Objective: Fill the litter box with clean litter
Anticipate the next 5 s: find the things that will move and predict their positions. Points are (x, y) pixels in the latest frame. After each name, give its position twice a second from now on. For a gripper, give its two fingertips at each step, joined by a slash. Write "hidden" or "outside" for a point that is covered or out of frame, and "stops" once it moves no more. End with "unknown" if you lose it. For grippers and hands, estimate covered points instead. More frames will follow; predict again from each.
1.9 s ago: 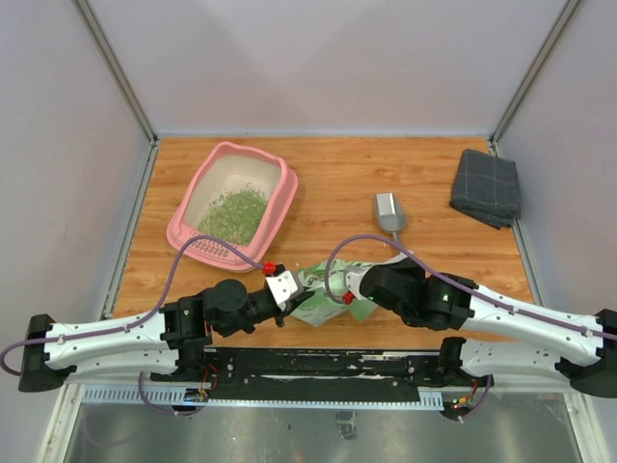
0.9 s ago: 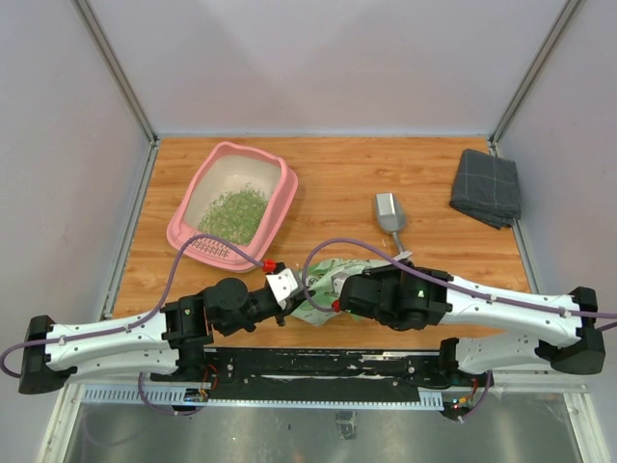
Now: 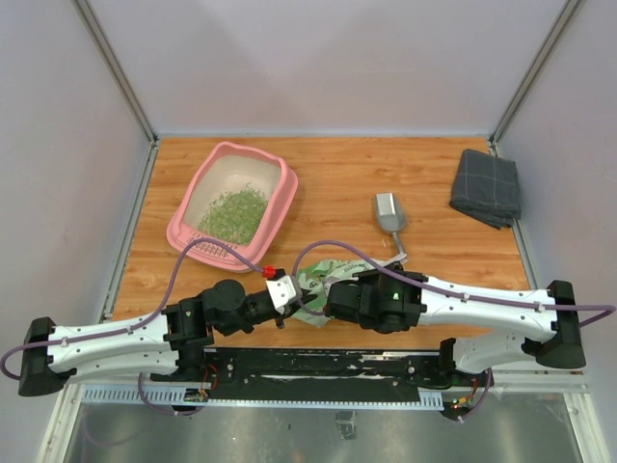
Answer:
robot's left gripper: (318, 295)/(318, 295) (318, 294)/(318, 294) (315, 290)/(315, 290) (310, 287)/(310, 287) (311, 283)/(311, 283) (310, 281)/(310, 281) (310, 280)/(310, 280) (309, 281)/(309, 281) (311, 288)/(311, 288) (312, 296)/(312, 296) (311, 295)/(311, 295)
robot's right gripper: (397, 268)/(396, 263) (397, 278)/(395, 258) (414, 285)/(416, 259) (389, 287)/(396, 255) (368, 281)/(376, 253) (375, 268)/(382, 251) (379, 264)/(381, 259) (388, 262)/(389, 258) (398, 276)/(398, 271) (416, 279)/(415, 274) (421, 280)/(421, 275)

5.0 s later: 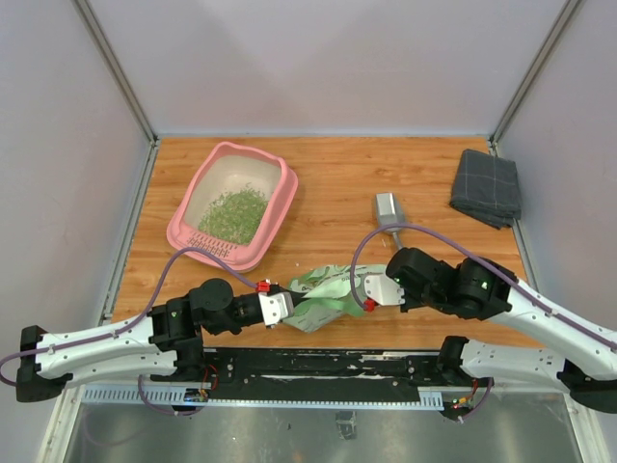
robot's left gripper: (311, 295)/(311, 295) (311, 296)/(311, 296) (311, 296)/(311, 296) (312, 296)/(312, 296) (313, 297)/(313, 297) (314, 297)/(314, 297) (314, 297)/(314, 297) (317, 302)/(317, 302) (319, 302)/(319, 302) (319, 305)/(319, 305) (323, 309)/(323, 309)
robot's right gripper: (421, 280)/(421, 275) (425, 280)/(425, 274) (430, 274)/(430, 269) (425, 273)/(425, 268) (414, 272)/(414, 267) (398, 271)/(397, 266) (395, 267)/(394, 262) (395, 274)/(393, 269) (391, 274)/(390, 268) (385, 279)/(384, 274) (376, 280)/(375, 275)

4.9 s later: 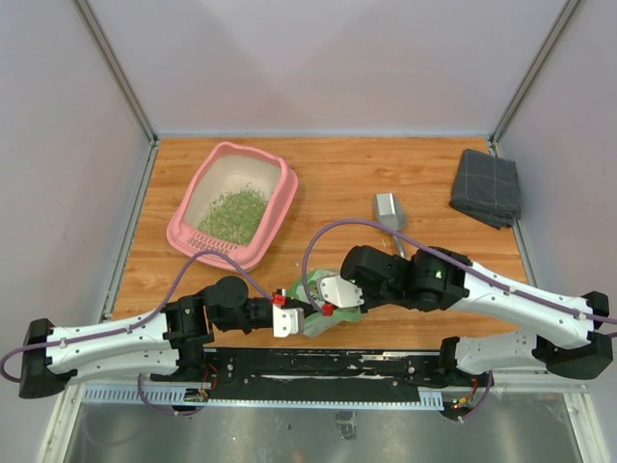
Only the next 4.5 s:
green litter bag with white clip: (328, 301) (329, 301) (333, 311) (340, 323) (340, 323) (341, 322) (342, 303) (330, 264) stops
robot's left gripper: (323, 309)/(323, 309) (324, 305)/(324, 310) (325, 292)/(327, 313) (315, 255)/(330, 296) (319, 277)/(338, 312) (348, 323)/(358, 348) (355, 301)/(355, 301) (346, 245)/(348, 247) (325, 210)/(359, 231) (268, 205)/(299, 218)
robot's right gripper: (377, 280)/(375, 275) (379, 292)/(376, 264) (382, 303)/(382, 258) (387, 294)/(409, 254) (417, 289)/(448, 262) (430, 282)/(463, 257) (421, 279)/(454, 254) (423, 278)/(457, 253) (446, 268)/(484, 251) (457, 253)/(496, 239)

